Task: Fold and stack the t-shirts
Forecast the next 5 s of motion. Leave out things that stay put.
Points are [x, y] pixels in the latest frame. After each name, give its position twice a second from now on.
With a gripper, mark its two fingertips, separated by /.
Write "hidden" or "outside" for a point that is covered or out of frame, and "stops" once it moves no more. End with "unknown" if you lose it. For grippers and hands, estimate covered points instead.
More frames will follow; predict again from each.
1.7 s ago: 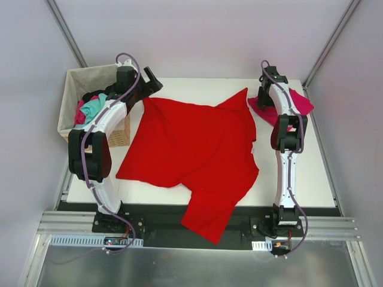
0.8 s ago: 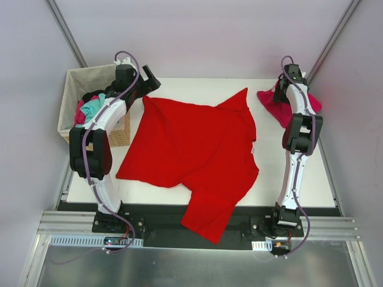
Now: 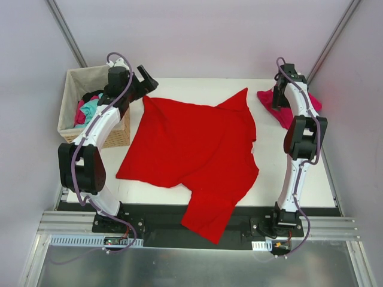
robot's left gripper: [141, 91]/[157, 83] [144, 99]/[160, 91] [144, 104]/[159, 96] [143, 104]/[158, 95] [143, 104]/[158, 95] [143, 104]/[158, 95] [144, 104]/[159, 95] [144, 103]/[160, 94] [135, 92]/[154, 86] [139, 112]/[157, 107] [144, 113]/[162, 109]
robot's right gripper: [282, 110]/[301, 112] [298, 117]/[318, 120] [293, 124]/[311, 124] [283, 123]/[301, 120] [280, 112]/[298, 110] [273, 104]/[291, 102] [271, 104]/[288, 103] [281, 105]/[298, 106] [237, 83]/[258, 84] [225, 110]/[243, 111] [233, 93]/[250, 96]

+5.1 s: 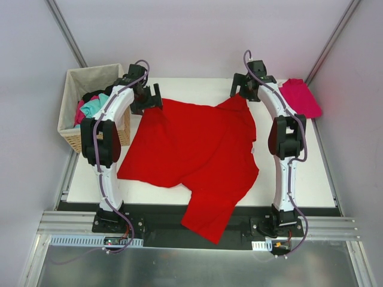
robot's left gripper: [144, 113]/[162, 109] [144, 115]/[162, 110] [144, 115]/[161, 110] [144, 116]/[161, 111] [144, 116]/[161, 112] [144, 117]/[161, 112] [144, 117]/[161, 112] [144, 116]/[161, 112] [147, 119]/[164, 115] [147, 142]/[165, 139] [142, 159]/[160, 155]
robot's right gripper: [232, 95]/[249, 99] [226, 100]/[242, 104] [228, 107]/[243, 110] [231, 107]/[241, 110] [236, 108]/[240, 109] [241, 108]/[241, 108] [239, 93]/[239, 93] [236, 95]/[240, 95] [237, 113]/[253, 113] [226, 149]/[244, 146] [230, 166]/[248, 163]

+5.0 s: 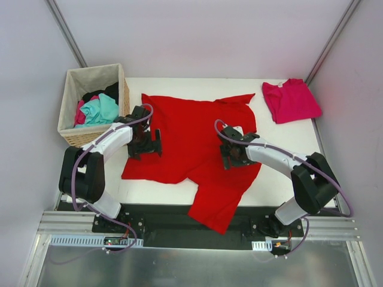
red t-shirt: [199, 149] [199, 149] [203, 151] [208, 153] stops
robot's left gripper: [142, 159]/[160, 156] [139, 161]/[158, 158] [139, 162]/[158, 158] [139, 160]/[158, 156] [145, 128]/[164, 123] [150, 123]/[168, 117] [154, 117]/[170, 111] stops
robot's right gripper: [231, 167]/[248, 163] [242, 173]/[260, 169] [250, 178]/[267, 172] [256, 177]/[271, 170] [233, 121]/[255, 121] [234, 103]/[252, 107] [231, 89]/[245, 94] [234, 100]/[247, 106] [236, 99]/[246, 105] stops

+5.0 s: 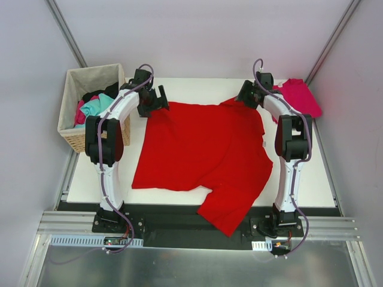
red t-shirt: [209, 153] [209, 153] [209, 153] [209, 153] [209, 152] [209, 152] [209, 152] [209, 152] [209, 152] [207, 149] [206, 144]
robot's left gripper: [152, 115]/[169, 109] [153, 115]/[169, 109] [152, 115]/[168, 108] [152, 114]/[168, 108] [152, 114]/[168, 108] [151, 115]/[167, 108] [161, 117]/[177, 111] [163, 141]/[179, 135] [157, 141]/[174, 136] [155, 139]/[173, 135] [153, 133]/[170, 128]
robot's right gripper: [236, 99]/[245, 104] [238, 103]/[246, 108] [242, 100]/[246, 102] [243, 102]/[243, 102] [239, 89]/[239, 89] [225, 85]/[237, 93] [228, 87]/[244, 92] [236, 134]/[254, 136] [233, 143]/[251, 144] [231, 140]/[249, 141] [229, 132]/[247, 132]

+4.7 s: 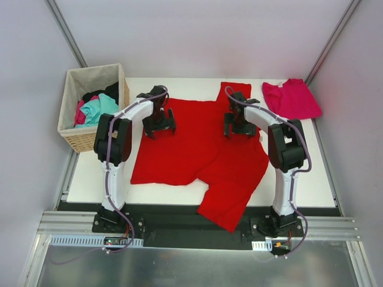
red t-shirt: [206, 148] [206, 141] [206, 134] [206, 128] stops
robot's left gripper: [155, 138]/[172, 134] [153, 127]/[169, 122] [154, 119]/[170, 114] [157, 118]/[174, 113] [137, 152]/[157, 147] [141, 165]/[158, 159] [137, 170]/[151, 158] [133, 169]/[145, 155] [133, 162]/[141, 150] [135, 159]/[138, 154] [136, 158]/[136, 158]
robot's right gripper: [230, 137]/[248, 138] [229, 127]/[247, 128] [230, 117]/[248, 119] [225, 122]/[244, 121] [225, 166]/[245, 163] [224, 188]/[243, 184] [221, 190]/[241, 186] [222, 187]/[242, 182] [226, 188]/[245, 182] stops

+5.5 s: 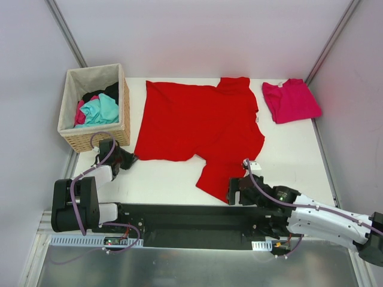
red t-shirt: [205, 127] [205, 127] [205, 127] [205, 127] [205, 127] [205, 127] [205, 126] [204, 124] [203, 122] stops
wicker basket of clothes: [95, 108] [95, 108] [95, 108] [95, 108] [95, 108] [95, 108] [95, 108] [97, 106] [102, 99] stops
robot's left gripper: [136, 158]/[136, 158] [138, 158]/[138, 158] [138, 158]/[138, 158] [138, 158]/[138, 158] [138, 158]/[138, 158] [137, 158]/[137, 158] [140, 159]/[140, 159] [139, 151]/[139, 151] [143, 137]/[143, 137] [143, 138]/[143, 138] [127, 150]/[127, 150]
robot's right gripper: [226, 196]/[244, 195] [212, 196]/[228, 197] [213, 197]/[226, 199] [217, 199]/[224, 200] [220, 200]/[223, 201] [220, 201]/[220, 201] [230, 190]/[230, 190] [237, 168]/[237, 168] [248, 144]/[248, 144] [245, 137]/[245, 137] [244, 138]/[244, 138]

